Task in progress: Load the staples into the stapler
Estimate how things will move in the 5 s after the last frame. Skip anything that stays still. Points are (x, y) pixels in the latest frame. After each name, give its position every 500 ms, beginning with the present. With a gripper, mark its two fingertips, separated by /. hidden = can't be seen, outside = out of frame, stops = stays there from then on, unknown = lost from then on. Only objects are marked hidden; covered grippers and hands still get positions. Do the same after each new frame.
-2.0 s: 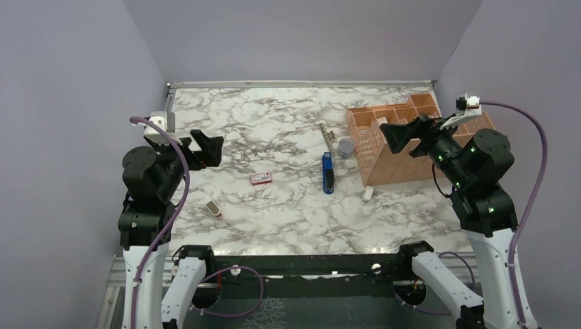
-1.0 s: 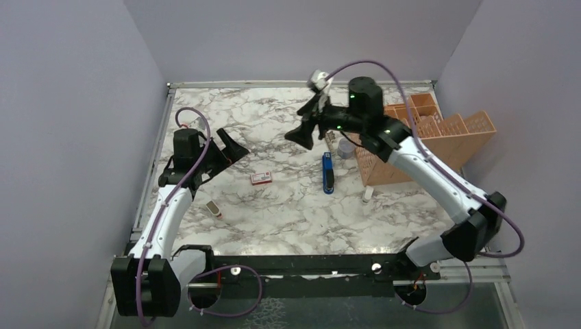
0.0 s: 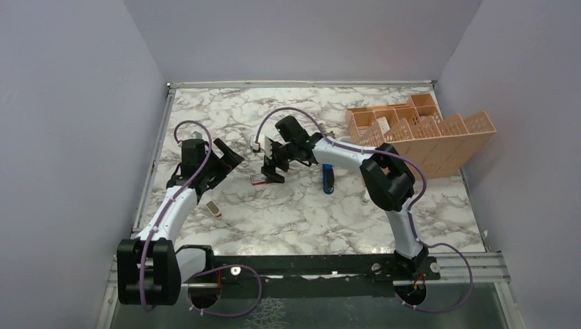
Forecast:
red and white staple box: (261, 178) (261, 178) (261, 178) (261, 178) (263, 177) (265, 176) (270, 175) stops
robot's left gripper: (226, 174)/(242, 158) (231, 177)/(244, 163) (242, 177)/(251, 168) (251, 174)/(254, 171) (256, 174)/(259, 171) (258, 173)/(261, 170) (261, 174)/(264, 171) (262, 172)/(264, 170) (265, 173)/(266, 172) stops
robot's right gripper: (265, 182)/(265, 163) (266, 186)/(264, 168) (260, 183)/(259, 173) (260, 183)/(258, 173) (259, 181)/(258, 173) (260, 180)/(259, 172) (267, 182)/(267, 167) (269, 180)/(268, 171) (268, 181)/(268, 166) (284, 177)/(284, 162) (282, 176)/(282, 165)

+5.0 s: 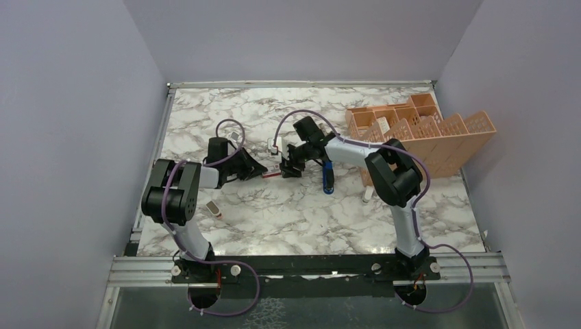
red and white staple box: (271, 172) (271, 171) (270, 169) (267, 167) (266, 166) (268, 166) (263, 165) (248, 161) (241, 159) stops
robot's left gripper: (266, 169)/(267, 168) (265, 169)/(268, 168) (264, 165)/(264, 165) (253, 156)/(253, 156) (255, 158)/(257, 155) (260, 161)/(260, 161) (255, 158)/(255, 158) (236, 154)/(236, 153) (229, 146)/(236, 140) (215, 137)/(229, 131) (203, 154)/(226, 148)
robot's right gripper: (282, 177)/(282, 165) (282, 175)/(281, 167) (281, 173)/(281, 166) (281, 171)/(281, 164) (281, 171)/(281, 163) (281, 170)/(281, 163) (281, 169)/(282, 162) (281, 168)/(282, 160) (282, 154)/(290, 142) (298, 141)/(313, 133) (320, 169)/(338, 166)

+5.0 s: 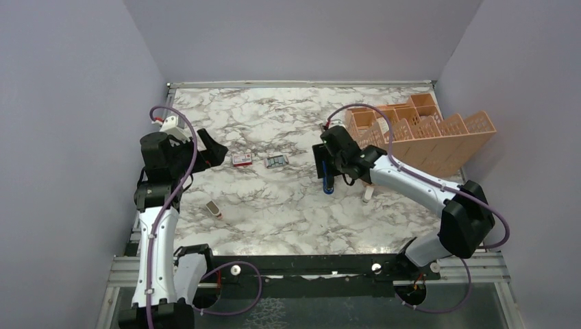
blue stapler: (328, 173) (328, 173) (324, 174) (314, 178) (307, 178) (304, 175) (304, 174) (303, 174) (302, 170) (302, 170) (303, 177)
robot's left gripper: (203, 153)/(226, 148) (219, 170)/(238, 164) (236, 176)/(252, 169) (278, 197)/(293, 192) (296, 193)/(303, 190) (303, 192)/(304, 191) (300, 193)/(300, 193) (297, 196)/(297, 196) (292, 200)/(292, 200) (293, 208)/(293, 208) (294, 211)/(294, 211)
robot's right gripper: (319, 169)/(338, 165) (325, 182)/(337, 181) (326, 183)/(332, 182) (316, 184)/(321, 185) (308, 186)/(313, 187) (305, 186)/(310, 187) (315, 180)/(320, 181) (321, 169)/(326, 169) (321, 146)/(327, 147) (319, 136)/(324, 137) (318, 145)/(324, 146)

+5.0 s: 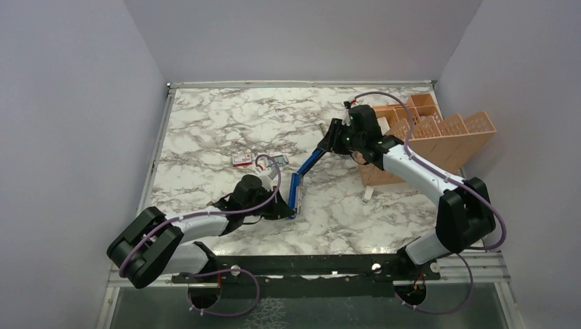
blue stapler: (303, 177) (303, 181) (306, 181) (314, 181) (317, 175) (319, 161) (316, 153) stops
robot's left gripper: (294, 212)/(294, 212) (296, 214)/(296, 214) (300, 210)/(300, 210) (303, 206)/(307, 206) (295, 198)/(304, 197) (263, 166)/(281, 166) (254, 169)/(274, 169) (255, 169)/(275, 169) (256, 169)/(277, 170) (261, 172)/(281, 171) (262, 173)/(283, 170)
robot's right gripper: (318, 146)/(325, 147) (316, 152)/(324, 154) (313, 156)/(321, 158) (314, 157)/(318, 158) (315, 152)/(320, 152) (315, 142)/(320, 142) (311, 132)/(317, 132) (308, 131)/(321, 130) (317, 119)/(331, 119) (331, 145)/(343, 143) (334, 186)/(347, 183)

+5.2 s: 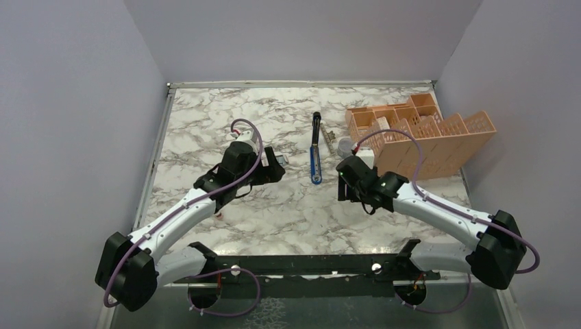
small white stapler: hidden hidden hidden hidden hidden hidden hidden hidden (309, 194) (293, 194) (290, 194)
robot's left gripper: (263, 173)/(284, 170) (264, 176)/(285, 173) (265, 176)/(285, 174) (264, 176)/(285, 174) (267, 177)/(287, 175) (270, 180)/(289, 177) (270, 180)/(289, 177) (271, 183)/(290, 179) (275, 199)/(286, 194) (279, 196)/(288, 194) (285, 194)/(287, 194)
robot's right gripper: (342, 192)/(360, 192) (350, 193)/(372, 201) (356, 192)/(373, 198) (361, 193)/(369, 196) (347, 197)/(353, 198) (331, 204)/(342, 203) (331, 197)/(340, 197) (335, 197)/(339, 198) (305, 192)/(309, 193) (289, 191)/(293, 193) (287, 191)/(290, 193)

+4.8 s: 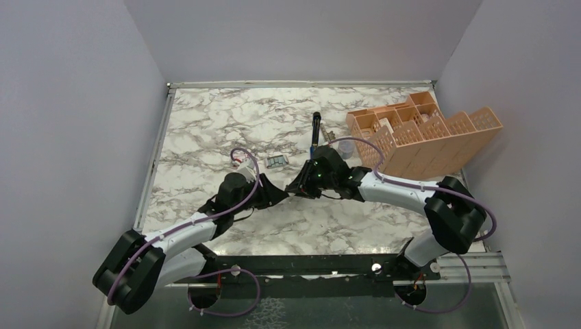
small white stapler: (290, 194) (290, 192) (290, 189) (291, 189) (292, 190) (290, 192) (296, 186) (319, 176) (333, 173) (334, 177) (335, 178)
robot's left gripper: (282, 195)/(288, 194) (286, 195)/(286, 195) (285, 190)/(285, 190) (284, 195)/(284, 195) (284, 196)/(284, 196) (285, 196)/(285, 196) (277, 192)/(289, 193) (267, 190)/(284, 190) stops
robot's right gripper: (287, 191)/(290, 193) (289, 191)/(293, 193) (295, 185)/(299, 186) (302, 179)/(307, 182) (295, 178)/(306, 183) (288, 185)/(297, 189) (293, 175)/(298, 176) (319, 167)/(325, 167) (332, 173)/(338, 172) stops

